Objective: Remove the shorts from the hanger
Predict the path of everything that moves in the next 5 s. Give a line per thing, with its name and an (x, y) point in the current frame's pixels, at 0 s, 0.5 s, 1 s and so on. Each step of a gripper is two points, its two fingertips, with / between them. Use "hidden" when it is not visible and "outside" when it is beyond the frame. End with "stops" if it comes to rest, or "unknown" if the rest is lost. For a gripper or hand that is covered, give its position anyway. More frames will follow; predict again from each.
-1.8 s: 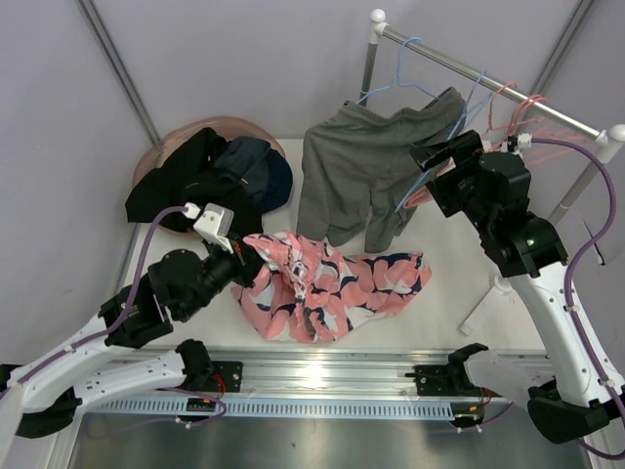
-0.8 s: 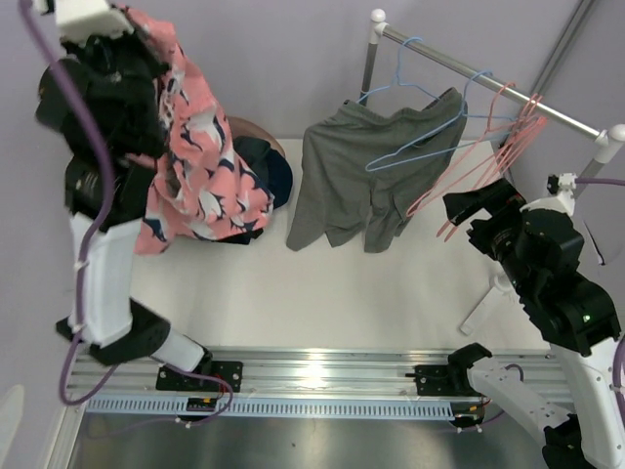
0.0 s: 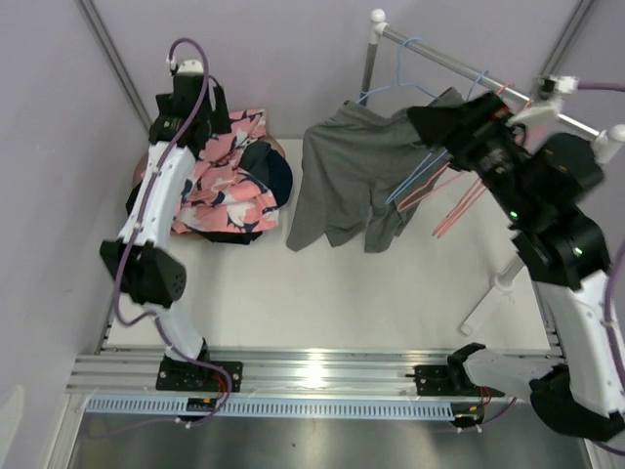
grey shorts: (369, 169) (369, 169) (369, 169) (368, 168) (369, 168) (363, 172) (363, 166) (364, 170) (367, 180) (367, 192) (368, 204)
blue wire hanger: (400, 92) (400, 92) (400, 92) (400, 90) (399, 87) (388, 83) (382, 81) (387, 88) (392, 102) (391, 114) (393, 124)
robot's left gripper: (181, 129)/(218, 123) (196, 205)/(234, 206) (203, 242)/(238, 245) (205, 242)/(241, 245) (207, 242)/(242, 246) (208, 242)/(243, 247) (210, 243)/(245, 247) (216, 236)/(250, 241) (326, 219)/(345, 245) (361, 233)/(374, 260) (363, 239)/(363, 239)
robot's right gripper: (409, 109)/(433, 124) (353, 100)/(385, 113) (348, 91)/(380, 105) (354, 82)/(374, 92) (369, 88)/(369, 88) (357, 75)/(382, 91) (363, 89)/(363, 89) (373, 90)/(373, 91) (365, 119)/(365, 119) (374, 121)/(374, 121) (384, 124)/(385, 124)

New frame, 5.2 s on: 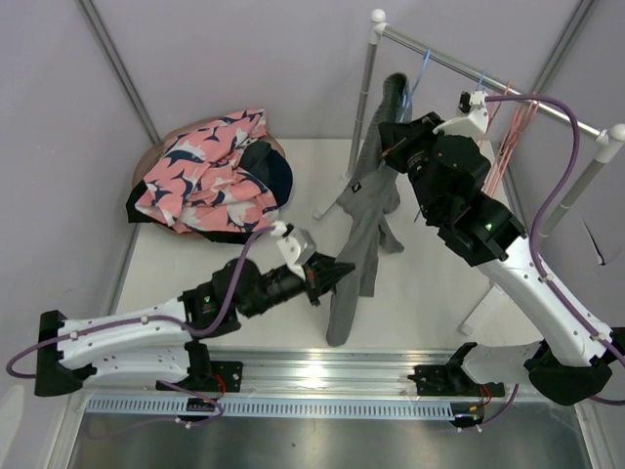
grey shorts: (369, 209) (371, 227) (373, 231) (382, 257) (381, 250) (371, 242) (364, 258) (357, 274) stops
blue wire hanger: (394, 127) (386, 145) (387, 152) (393, 155) (395, 161) (394, 171) (411, 160) (424, 128) (425, 118) (425, 119) (416, 118)
robot's left gripper: (355, 265)/(355, 265) (357, 303)/(357, 303) (378, 312)/(378, 312) (378, 314)/(378, 314) (377, 326)/(377, 326) (348, 255)/(348, 255) (345, 231)/(345, 231) (320, 267)/(320, 267) (317, 272)/(317, 272) stops
robot's right gripper: (386, 123)/(386, 123) (376, 138)/(376, 138) (382, 137)/(382, 137) (384, 124)/(384, 124) (382, 121)/(382, 121) (383, 140)/(383, 140) (394, 139)/(394, 140) (403, 100)/(403, 101) (411, 80)/(411, 80) (417, 99)/(418, 99) (405, 92)/(411, 126)

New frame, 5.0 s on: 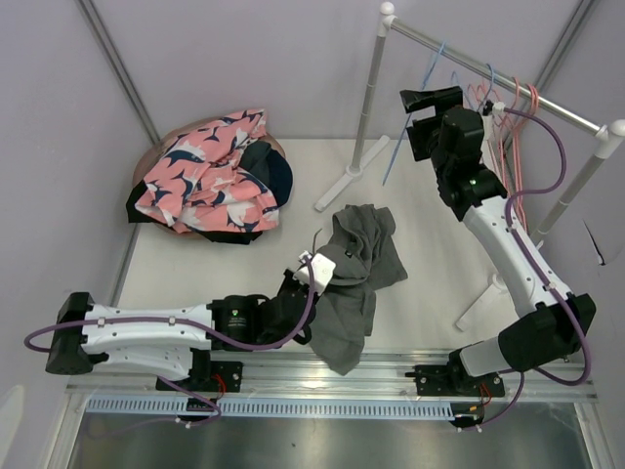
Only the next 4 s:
grey shorts: (355, 278) (342, 282) (289, 236) (249, 195) (218, 161) (222, 158) stops
blue wire hanger: (469, 142) (463, 142) (459, 137) (461, 132) (462, 128) (460, 128) (459, 130) (457, 135) (457, 139)
robot's left gripper: (314, 275)/(314, 275) (303, 270)/(303, 270) (256, 158)/(256, 158) (173, 21)/(173, 21) (199, 137)/(236, 132) (187, 200)/(227, 201) (193, 244)/(229, 247) (204, 245)/(239, 251) (207, 245)/(242, 251)
robot's right gripper: (404, 94)/(410, 127) (390, 125)/(413, 154) (365, 188)/(393, 201) (324, 242)/(352, 234) (325, 250)/(354, 241) (322, 275)/(354, 254) (370, 280)/(399, 257) (435, 268)/(461, 261) (464, 267)/(485, 264)

